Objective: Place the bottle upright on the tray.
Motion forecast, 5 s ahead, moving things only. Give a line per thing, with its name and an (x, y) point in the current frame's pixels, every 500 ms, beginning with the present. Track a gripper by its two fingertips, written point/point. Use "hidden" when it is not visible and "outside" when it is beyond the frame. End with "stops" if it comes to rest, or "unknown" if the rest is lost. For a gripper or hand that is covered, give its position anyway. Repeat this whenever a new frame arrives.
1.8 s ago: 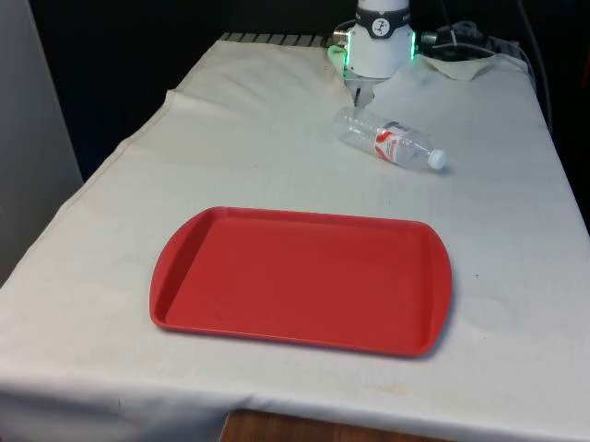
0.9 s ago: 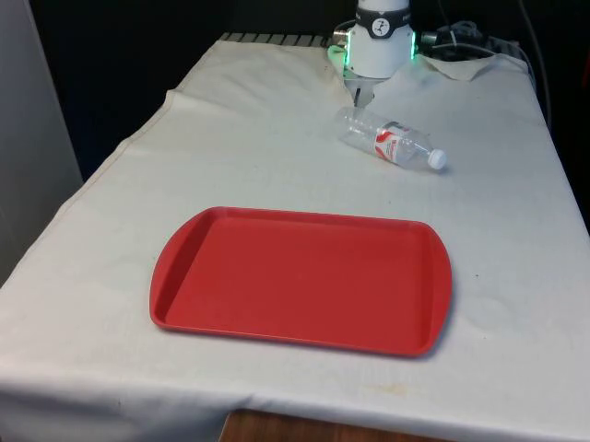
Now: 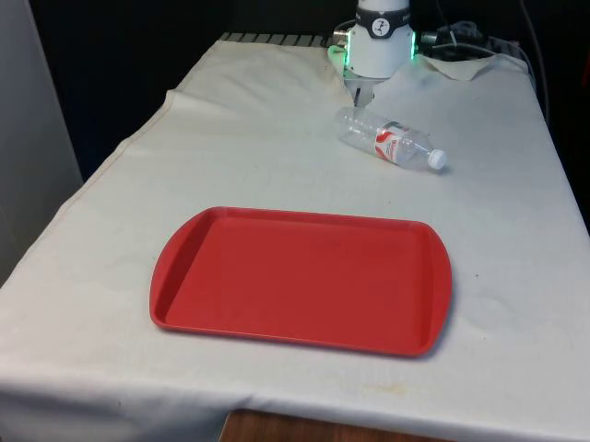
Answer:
black robot gripper: outside outside outside outside (399, 18)/(454, 29) (401, 28)/(455, 36) (402, 40)/(456, 46) (404, 53)/(456, 56) (403, 62)/(453, 63) (400, 71)/(450, 69) (396, 73)/(444, 68)

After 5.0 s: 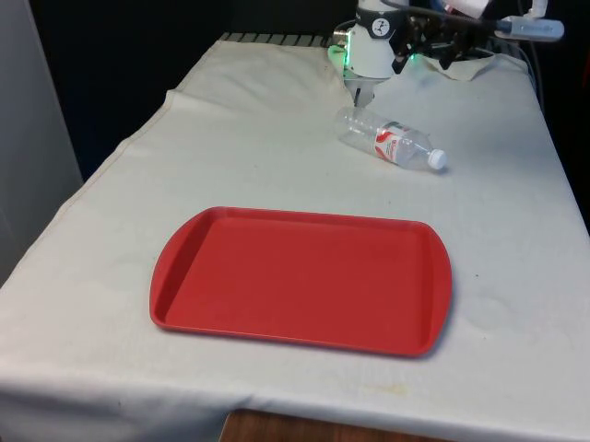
black robot gripper: (396, 73)/(444, 68) (393, 72)/(439, 66) (392, 83)/(436, 75) (390, 96)/(433, 85) (390, 107)/(429, 94) (391, 116)/(425, 100) (393, 123)/(421, 105) (394, 134)/(419, 114) (393, 142)/(415, 121) (390, 148)/(411, 127) (388, 150)/(409, 129)

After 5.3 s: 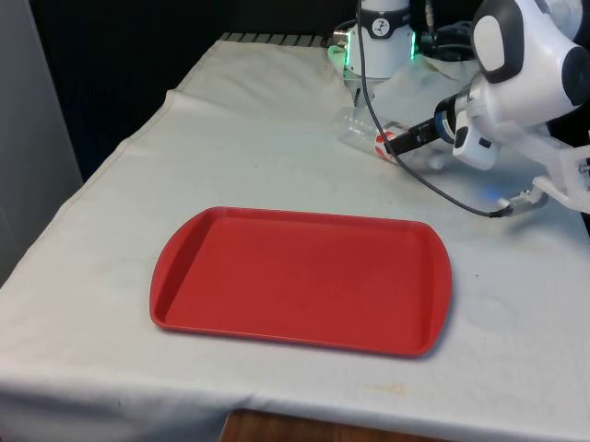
clear plastic bottle: (388, 138) (388, 138) (391, 131) (394, 122) (397, 112) (401, 109) (405, 108) (409, 107) (414, 119) (418, 116) (423, 112)
black robot gripper: (388, 151)/(408, 130) (384, 155)/(404, 134) (386, 149)/(405, 128) (388, 141)/(407, 121) (391, 133)/(409, 113) (396, 129)/(412, 109) (401, 126)/(416, 106) (406, 122)/(419, 103) (410, 133)/(424, 112) (416, 125)/(430, 107) (423, 120)/(438, 102)

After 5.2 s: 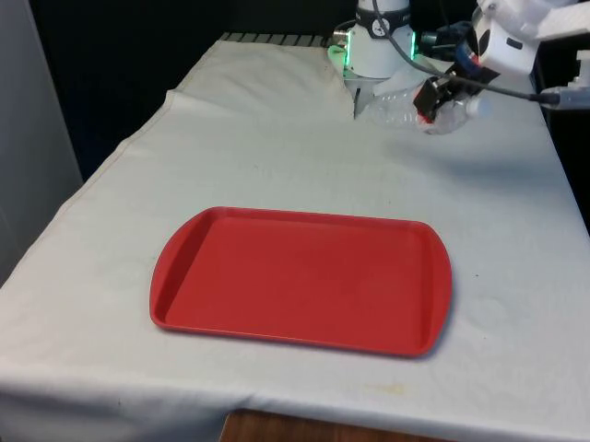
clear plastic bottle: (425, 110) (431, 108) (437, 108) (436, 111) (434, 114) (431, 119) (430, 119) (427, 117) (421, 113) (414, 111) (408, 113)
black robot gripper: (426, 118)/(441, 100) (434, 114)/(449, 98) (441, 113)/(456, 98) (439, 115)/(456, 100) (436, 118)/(456, 104) (433, 122)/(456, 109) (431, 121)/(456, 108) (428, 119)/(454, 106) (421, 115)/(449, 102) (413, 113)/(442, 100) (406, 115)/(436, 102)

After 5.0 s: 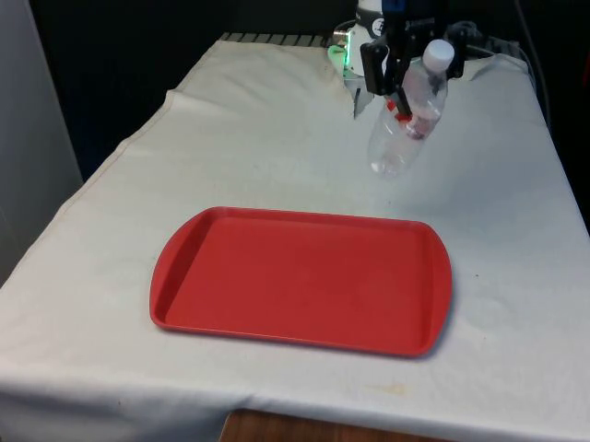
clear plastic bottle: (408, 113) (413, 116) (418, 119) (422, 120) (420, 127) (415, 136) (395, 147) (379, 166) (361, 175) (354, 182) (348, 188)
black robot gripper: (406, 115)/(436, 102) (411, 118)/(441, 104) (416, 120)/(446, 106) (420, 119)/(449, 105) (419, 126)/(448, 111) (415, 135)/(443, 119) (395, 146)/(424, 129) (381, 163)/(408, 146) (363, 170)/(391, 153) (355, 177)/(382, 159) (348, 182)/(375, 164)

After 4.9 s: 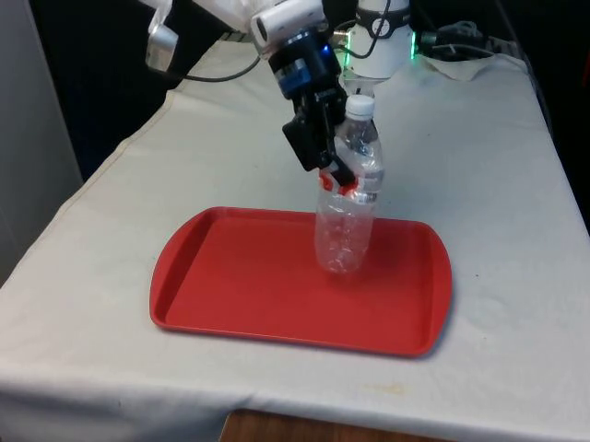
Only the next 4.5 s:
clear plastic bottle: (348, 188) (348, 188) (347, 187) (347, 187) (347, 188) (341, 191) (332, 195) (326, 198) (326, 199) (322, 200)
black robot gripper: (348, 182)/(375, 164) (347, 182)/(374, 164) (346, 182)/(372, 163) (344, 181)/(371, 163) (344, 183)/(370, 165) (338, 186)/(364, 168) (328, 190)/(354, 172) (321, 194)/(348, 175) (322, 195)/(348, 176) (317, 196)/(344, 178)

